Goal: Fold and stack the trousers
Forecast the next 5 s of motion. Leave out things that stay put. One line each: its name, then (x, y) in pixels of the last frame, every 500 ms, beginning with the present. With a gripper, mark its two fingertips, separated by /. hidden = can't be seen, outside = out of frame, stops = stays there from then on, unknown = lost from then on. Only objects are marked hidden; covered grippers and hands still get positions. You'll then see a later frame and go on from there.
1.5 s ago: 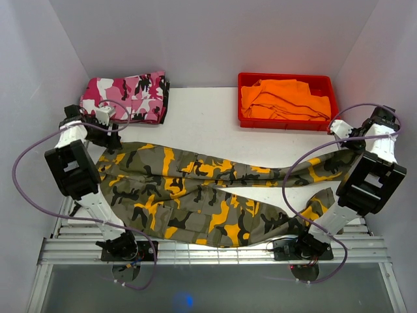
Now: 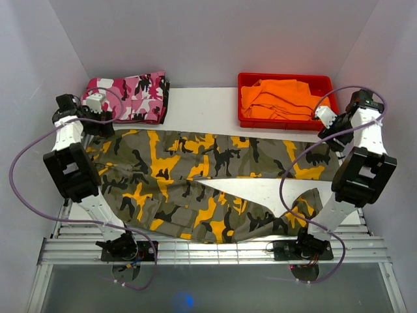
green and yellow camouflage trousers: (207, 183) (208, 182) (209, 182) (212, 177) (215, 174) (215, 171) (215, 171) (214, 178) stops
robot's left gripper: (98, 128)/(115, 133) (134, 153)/(146, 161) (134, 155)/(146, 162) (129, 163)/(132, 164) (122, 154)/(133, 155) (113, 138)/(128, 142) (117, 145)/(129, 147) (115, 158)/(129, 162) (105, 130)/(120, 136) (114, 147)/(128, 150) (104, 135)/(119, 138)
robot's right gripper: (332, 151)/(340, 139) (312, 196)/(315, 184) (302, 196)/(302, 193) (335, 192)/(335, 192) (332, 180)/(335, 169) (324, 157)/(330, 148) (311, 155)/(314, 153) (319, 166)/(321, 163) (328, 137)/(332, 127) (323, 146)/(328, 137) (322, 147)/(326, 140)

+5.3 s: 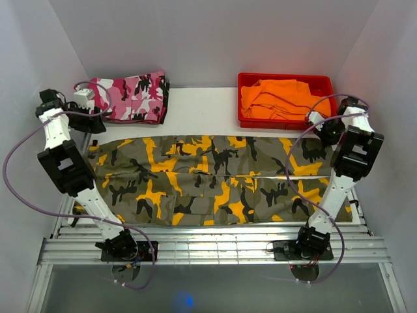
green and yellow camouflage trousers: (214, 180) (214, 180) (214, 180) (213, 178) (208, 168) (203, 174) (201, 185) stops
robot's left gripper: (91, 126)/(106, 130) (91, 135)/(101, 144) (96, 143)/(102, 153) (100, 144)/(100, 144) (91, 118)/(91, 118) (73, 138)/(73, 138) (78, 180)/(83, 181) (72, 161)/(88, 174) (118, 171)/(128, 178) (122, 174)/(132, 176) (124, 174)/(134, 176)
robot's right gripper: (323, 145)/(323, 145) (323, 148)/(323, 147) (323, 148)/(323, 148) (327, 143)/(328, 143) (342, 126)/(342, 126) (352, 158)/(352, 158) (332, 220)/(333, 218) (362, 194)/(376, 175) (311, 210)/(317, 201) (318, 171)/(326, 164) (318, 192)/(323, 184)

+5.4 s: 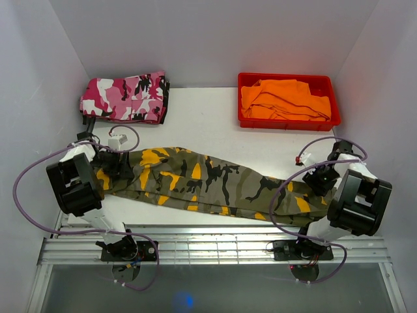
green and yellow camouflage trousers: (202, 183) (202, 177) (202, 171) (202, 168) stops
robot's left gripper: (124, 174)/(135, 176) (129, 174)/(136, 173) (120, 168)/(129, 169) (116, 162)/(129, 166) (122, 164)/(134, 168) (125, 168)/(136, 172) (127, 168)/(137, 172) (128, 170)/(138, 171) (126, 170)/(136, 170) (126, 160)/(136, 163) (155, 146)/(164, 156)
robot's right gripper: (316, 194)/(322, 186) (324, 173)/(324, 173) (322, 162)/(330, 152) (334, 178)/(339, 169) (318, 181)/(321, 171) (321, 173)/(321, 173) (326, 157)/(326, 157) (328, 123)/(328, 123) (326, 196)/(329, 178) (341, 159)/(350, 151) (316, 165)/(325, 165)

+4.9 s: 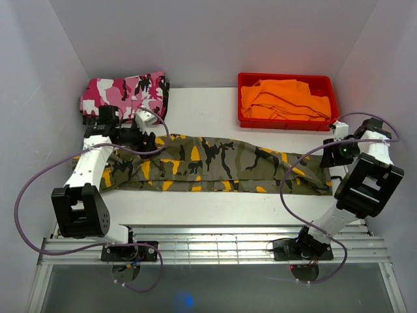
robot's left gripper: (151, 141)/(160, 152) (154, 150)/(165, 158) (154, 151)/(165, 158) (154, 155)/(165, 161) (155, 156)/(166, 163) (177, 170)/(179, 179) (170, 175)/(170, 186) (171, 174)/(171, 176) (172, 178)/(172, 178) (172, 176)/(172, 176) (173, 174)/(173, 174)
robot's right gripper: (321, 166)/(330, 165) (314, 170)/(323, 170) (317, 170)/(323, 170) (323, 160)/(323, 160) (322, 163)/(330, 162) (325, 163)/(330, 157) (318, 182)/(321, 173) (317, 186)/(321, 173) (317, 188)/(319, 177) (322, 176)/(326, 164) (323, 180)/(326, 167)

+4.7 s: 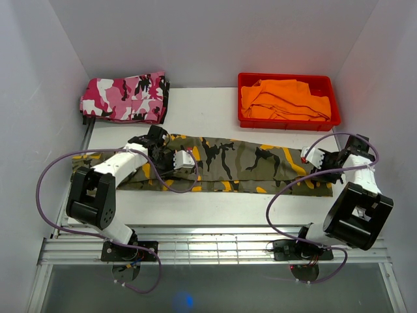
robot's left gripper: (172, 175)/(172, 175) (173, 174)/(173, 174) (175, 171)/(175, 171) (175, 169)/(175, 169) (171, 173)/(171, 173) (169, 190)/(169, 191) (169, 171)/(173, 186) (169, 165)/(176, 180) (169, 167)/(176, 181) stops
robot's right gripper: (322, 176)/(326, 164) (323, 180)/(326, 168) (325, 178)/(327, 165) (324, 181)/(324, 177) (335, 170)/(335, 170) (331, 193)/(331, 192) (346, 154)/(350, 149) (328, 181)/(334, 181) (329, 185)/(331, 186) (335, 182)/(335, 182) (327, 202)/(327, 202)

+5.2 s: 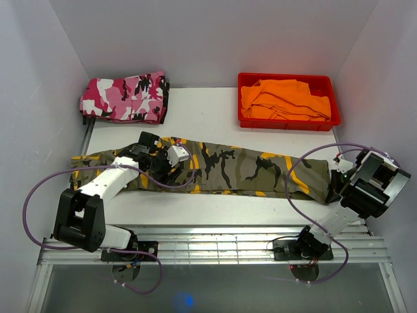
robot's left gripper: (168, 170)/(175, 184) (163, 178)/(165, 193) (156, 179)/(155, 191) (153, 186)/(153, 186) (153, 193)/(153, 193) (160, 171)/(161, 185) (174, 166)/(180, 174) (169, 178)/(175, 184) (168, 178)/(176, 186) (136, 149)/(151, 151) (128, 159)/(141, 161)
robot's right gripper: (327, 202)/(327, 202) (328, 202)/(328, 202) (328, 202)/(328, 202) (328, 202)/(328, 202) (329, 202)/(329, 202) (336, 182)/(343, 183) (322, 161)/(326, 161) (324, 161)/(324, 161) (327, 156)/(330, 156) (303, 171)/(314, 167) (326, 168)/(339, 163)

